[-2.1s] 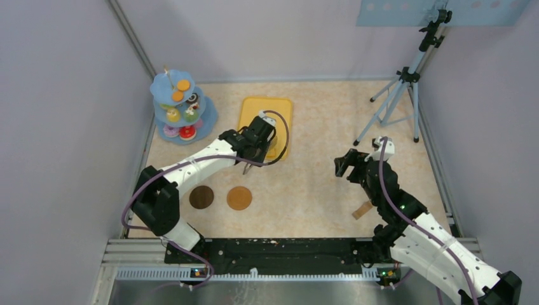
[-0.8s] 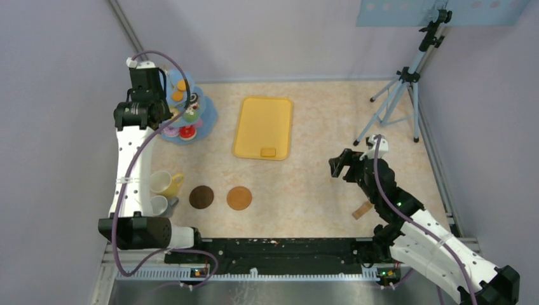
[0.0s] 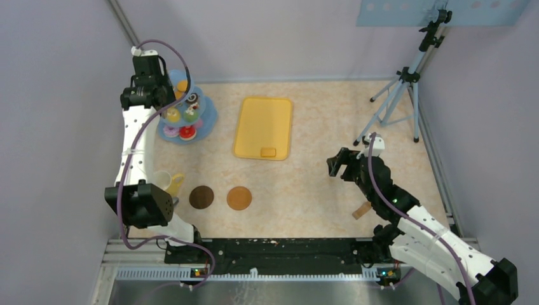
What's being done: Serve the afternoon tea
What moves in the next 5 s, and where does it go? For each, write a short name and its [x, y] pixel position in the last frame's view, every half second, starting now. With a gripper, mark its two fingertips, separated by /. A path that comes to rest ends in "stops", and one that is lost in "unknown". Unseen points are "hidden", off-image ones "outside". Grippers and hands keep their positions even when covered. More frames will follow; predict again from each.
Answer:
metal tongs: hidden hidden [227, 126] [254, 148] [259, 158] [262, 162] [264, 164] hidden hidden hidden hidden
robot's left gripper: [157, 102]/[169, 99] [136, 96]/[148, 92] [227, 129]/[237, 133] [247, 169]/[257, 171] [250, 171]/[263, 171] [255, 169]/[268, 170] [259, 171]/[269, 171] [259, 158]/[267, 158] [208, 126]/[217, 124] [161, 113]/[170, 110] [164, 108]/[173, 106]

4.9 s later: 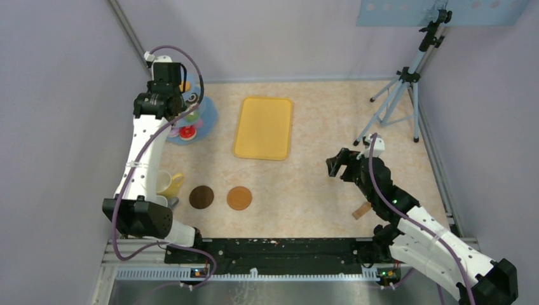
metal tongs: hidden hidden hidden [170, 114] [222, 129] [257, 140] [260, 142] [261, 142] [266, 141] [301, 132] [304, 131]
yellow tray: [264, 128] [264, 128] [264, 128] [264, 128] [264, 128] [264, 128] [264, 128] [264, 128] [267, 127] [296, 121] [298, 120]
robot's left gripper: [165, 108]/[173, 106] [163, 113]/[175, 110] [160, 111]/[174, 107] [162, 117]/[177, 114] [242, 148]/[253, 149] [250, 147]/[262, 147] [251, 147]/[268, 147] [216, 138]/[236, 132] [240, 143]/[253, 137] [283, 146]/[295, 140] [250, 166]/[267, 163]

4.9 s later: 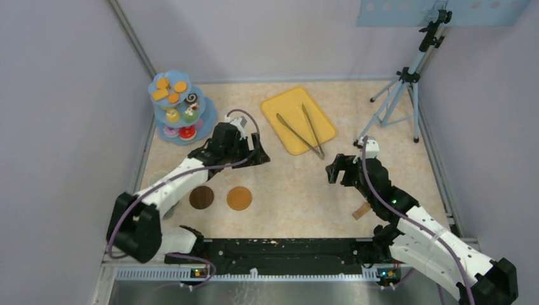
light brown coaster: [239, 198] [241, 194] [244, 184] [244, 153] [240, 133] stops
robot's left gripper: [253, 162]/[270, 159] [241, 199]/[259, 195] [250, 179]/[268, 174] [246, 143]/[263, 137] [239, 127]/[257, 121] [194, 126]/[218, 118] [167, 170]/[186, 150] [163, 191]/[173, 169] [169, 187]/[176, 170] [168, 189]/[177, 167] [177, 184]/[181, 167]

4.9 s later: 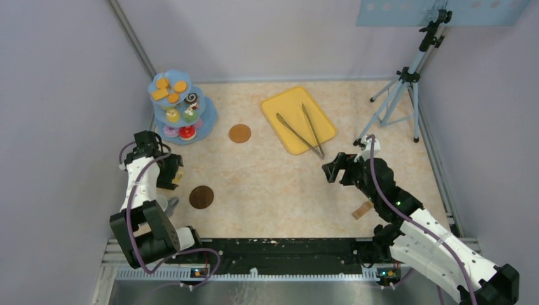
yellow mug: [166, 177] [165, 177] [162, 177] hidden hidden hidden hidden [237, 125] stops
robot's left gripper: [177, 185]/[181, 167] [178, 183]/[179, 175] [169, 187]/[173, 172] [168, 181]/[169, 179] [195, 167]/[196, 165] [229, 139]/[231, 138] [239, 133]/[241, 132] [239, 137]/[241, 137] [235, 138]/[246, 134] [197, 162]/[218, 152] [201, 196]/[212, 188]

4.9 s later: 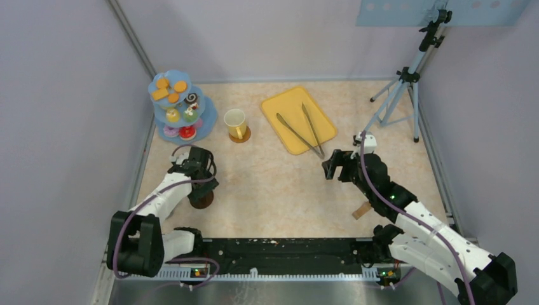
dark brown coaster: [201, 197] [211, 174] [217, 162] [219, 157] stops
grey cup: [161, 206] [161, 206] hidden [161, 206] [161, 206] [161, 206] [162, 205] [174, 189] [200, 158] [213, 151] [217, 149]
robot's left gripper: [200, 198]/[213, 188] [215, 166]/[218, 163] [219, 148]/[221, 146] [194, 140]/[211, 126] [146, 189]/[159, 166] [157, 206]/[161, 183] [165, 204]/[166, 192] [173, 190]/[173, 189] [213, 153]/[214, 153] [223, 147]/[224, 146] [223, 149]/[225, 148]

